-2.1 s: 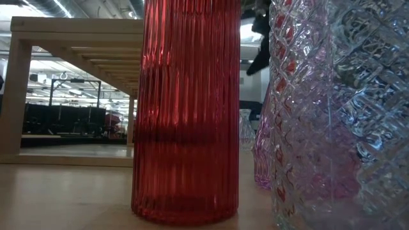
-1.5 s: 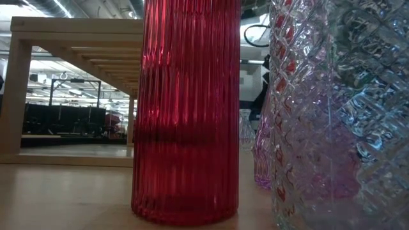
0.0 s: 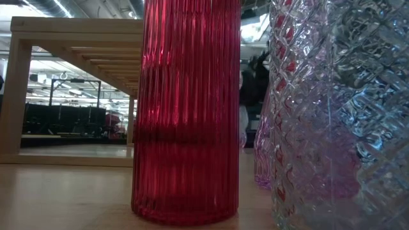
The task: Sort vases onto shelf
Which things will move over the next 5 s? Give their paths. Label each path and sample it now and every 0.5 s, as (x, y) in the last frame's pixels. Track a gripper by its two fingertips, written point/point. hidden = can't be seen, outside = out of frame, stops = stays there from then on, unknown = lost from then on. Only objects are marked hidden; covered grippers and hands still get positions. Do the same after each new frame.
small clear glass vase: (239, 123) (237, 61) hidden hidden hidden hidden hidden hidden hidden hidden hidden
black robot gripper: (233, 107)/(245, 107) (225, 45)/(240, 47) (195, 29)/(211, 29) (189, 35)/(204, 35) (185, 37)/(203, 37) (185, 37)/(206, 37) (194, 40)/(215, 40) (203, 43)/(224, 43) (211, 54)/(233, 54) (218, 76)/(239, 76) (226, 98)/(245, 98)

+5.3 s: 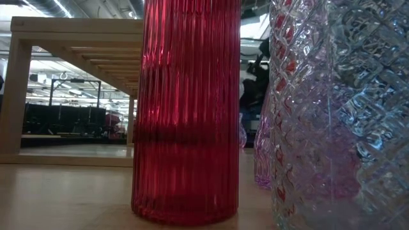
small pink glass vase: (239, 132) (239, 132) (238, 129) (233, 116) hidden hidden hidden (114, 13) hidden hidden (123, 15)
black robot gripper: (230, 112)/(249, 112) (228, 118)/(246, 118) (229, 118)/(242, 118) (225, 105)/(238, 107) outside outside outside (118, 5)/(133, 13) (104, 17)/(125, 20) (102, 15)/(125, 20) outside

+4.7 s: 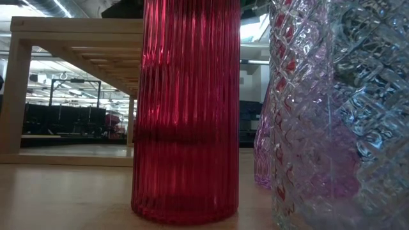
large purple glass vase: (295, 118) (295, 118) (295, 118) (295, 118) (295, 118) (290, 120) (306, 122) (328, 124) hidden hidden hidden
black robot gripper: (101, 15)/(125, 20) outside outside outside outside outside outside (248, 40)/(300, 45) outside outside outside

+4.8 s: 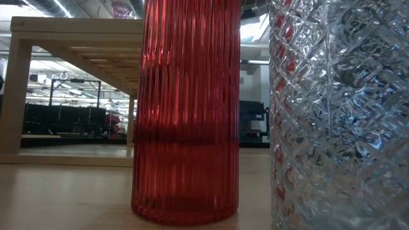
large clear diamond-cut vase: (342, 115) (342, 115) (342, 115) (342, 115) (342, 115) (342, 115) (342, 115) (342, 115) (342, 115) (339, 115) (293, 115)

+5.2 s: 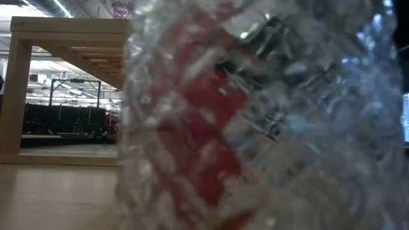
red ribbed glass vase: (188, 102) (169, 110) (153, 107) (150, 105) (150, 105) (150, 105) (149, 105) (148, 105) (147, 105) (146, 102) (145, 100)
large clear diamond-cut vase: (263, 115) (188, 115) (147, 115) (141, 115) (141, 115) (141, 115) (138, 115) (135, 115) (135, 109) (148, 79) hidden
black robot gripper: outside (198, 22)/(214, 54) (196, 31)/(204, 93) (236, 48)/(213, 88) outside outside outside outside outside outside outside

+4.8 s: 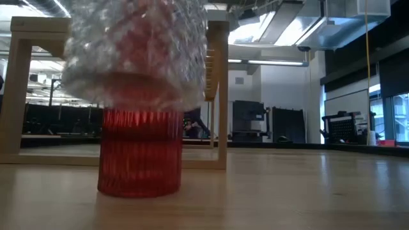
large clear diamond-cut vase: (136, 45) hidden hidden hidden hidden hidden (127, 8) stops

